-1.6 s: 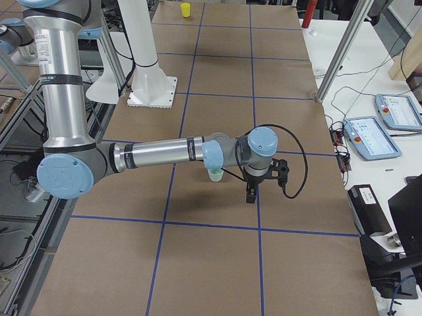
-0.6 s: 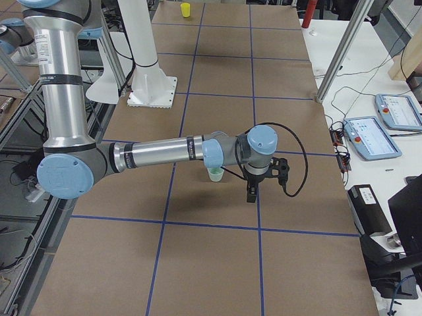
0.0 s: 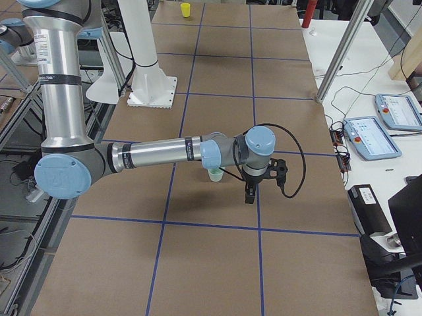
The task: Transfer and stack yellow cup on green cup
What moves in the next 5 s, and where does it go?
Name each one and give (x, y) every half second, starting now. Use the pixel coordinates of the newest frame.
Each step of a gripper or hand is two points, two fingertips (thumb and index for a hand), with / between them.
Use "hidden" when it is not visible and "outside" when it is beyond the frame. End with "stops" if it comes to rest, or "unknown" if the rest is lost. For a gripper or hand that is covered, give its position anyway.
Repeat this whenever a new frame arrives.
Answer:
robot's left gripper: outside outside outside outside outside/(243, 2) outside/(240, 5) (215, 3)/(224, 7) (201, 10)/(211, 11) (188, 12)/(197, 12) (183, 13)/(191, 13) (181, 12)/(189, 12)
robot's right gripper: (249, 178)/(248, 200) (249, 178)/(248, 199) (249, 176)/(248, 197) (249, 175)/(249, 195) (251, 174)/(252, 194) (251, 173)/(254, 192) (250, 171)/(254, 190) (251, 171)/(255, 188) (252, 171)/(256, 188) (252, 168)/(257, 185) (251, 165)/(256, 182)

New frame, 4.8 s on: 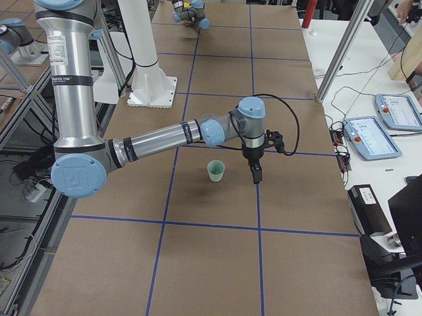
yellow cup: hidden hidden hidden hidden hidden hidden hidden (240, 11) (245, 19) (253, 33) (262, 47)
hand on the left: outside outside outside outside outside outside (11, 164)/(7, 172) outside outside outside (59, 130)/(59, 136)
hand on the right: outside outside outside outside outside outside (32, 204)/(35, 211) outside outside outside (101, 89)/(98, 93)
robot's left gripper: (181, 12)/(189, 12) (181, 12)/(189, 12) (180, 12)/(189, 11) (180, 12)/(187, 12) (179, 9)/(186, 8) (181, 1)/(188, 3) (193, 1)/(200, 3) (222, 8)/(229, 11) (249, 20)/(255, 25) (265, 32)/(267, 38) (267, 48)/(264, 55)
robot's right gripper: (251, 166)/(256, 183) (251, 163)/(256, 180) (250, 162)/(255, 178) (248, 158)/(253, 174) (247, 157)/(253, 174) (246, 159)/(252, 176) (246, 160)/(250, 177) (243, 160)/(247, 178) (242, 164)/(246, 182) (242, 165)/(245, 183) (243, 158)/(246, 175)

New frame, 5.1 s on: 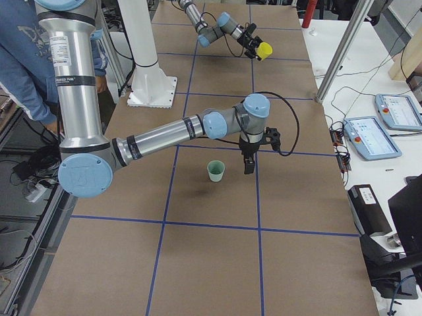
yellow cup: (264, 50) (255, 58) (246, 66) hidden hidden hidden (224, 76) (223, 76) (223, 76) hidden hidden
hand on the left: (59, 130)/(59, 136) outside outside outside outside (96, 86)/(96, 91) stops
robot's left gripper: (266, 52)/(261, 59) (258, 63)/(250, 68) (251, 68)/(242, 73) (245, 72)/(235, 76) (245, 72)/(235, 76) (243, 71)/(232, 75) (235, 75)/(224, 78) (231, 75)/(220, 78) stops
robot's right gripper: (244, 155)/(247, 173) (249, 141)/(249, 159) (255, 123)/(254, 141) (255, 97)/(253, 114) (246, 84)/(247, 101) (240, 76)/(243, 92) (238, 70)/(240, 86) (236, 68)/(239, 83) (231, 66)/(234, 82) (227, 66)/(229, 82) (226, 67)/(228, 82)

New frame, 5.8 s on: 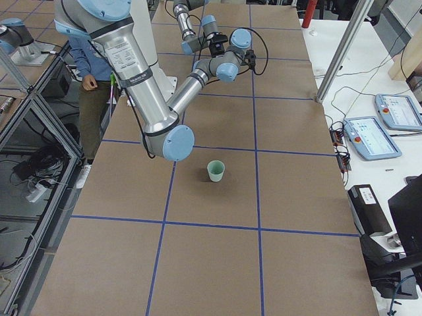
yellow cup: hidden hidden hidden hidden (251, 97) (241, 134) (227, 148) (215, 157) (216, 161) (218, 163) (220, 165)
hand on the right: outside outside outside outside outside (101, 71)/(102, 77) (104, 79)/(106, 85) (107, 86)/(108, 91) stops
robot's left gripper: (231, 74)/(219, 76) (231, 73)/(220, 75) (236, 69)/(225, 72) (237, 68)/(225, 72) (242, 65)/(229, 70) (248, 62)/(236, 69) (255, 59)/(244, 67) stops
robot's right gripper: (226, 74)/(227, 77) (227, 74)/(227, 75) (229, 74)/(229, 75) (239, 74)/(239, 75) (251, 101)/(251, 102) (238, 140)/(237, 141) (215, 153)/(215, 154) (209, 160)/(209, 160) (209, 165)/(208, 166) (213, 166)/(212, 167) (216, 167)/(216, 168)

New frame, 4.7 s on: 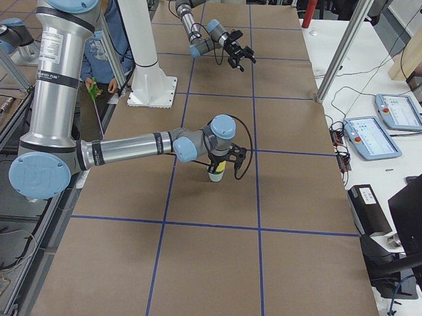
hand on the left: (94, 82)/(92, 88) (94, 82)/(92, 88) (94, 82)/(92, 88) (94, 82)/(92, 88) (94, 82)/(92, 88) (96, 83)/(93, 89) (97, 84)/(94, 90) (98, 85)/(95, 91) (100, 86)/(96, 91) stops
robot's left gripper: (255, 62)/(244, 69) (255, 62)/(244, 70) (255, 62)/(244, 70) (255, 62)/(244, 70) (255, 62)/(244, 70) (256, 62)/(245, 70) (268, 55)/(261, 62) (279, 35)/(274, 43) (276, 18)/(272, 27) (271, 3)/(269, 10) (261, 3)/(259, 9)
robot's right gripper: (215, 167)/(214, 168) (216, 167)/(216, 168) (215, 166)/(215, 167) (214, 167)/(214, 168) (215, 164)/(212, 172) (219, 157)/(212, 174) (221, 156)/(215, 173) (226, 156)/(220, 173) (235, 155)/(230, 173) (244, 157)/(239, 174) (249, 159)/(244, 178)

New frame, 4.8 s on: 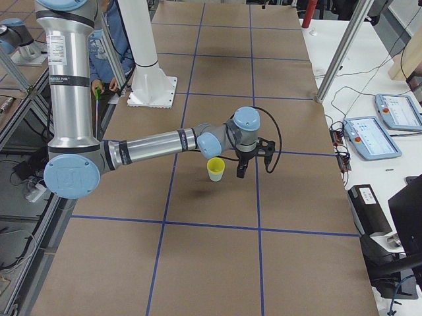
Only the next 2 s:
robot's left gripper: (266, 2)/(263, 9) (250, 2)/(249, 8) outside/(245, 3) outside/(244, 1) outside/(242, 0)
robot's right gripper: (247, 158)/(242, 176) (251, 167)/(248, 187) (248, 188)/(248, 209) (247, 194)/(250, 215) (250, 191)/(254, 212)

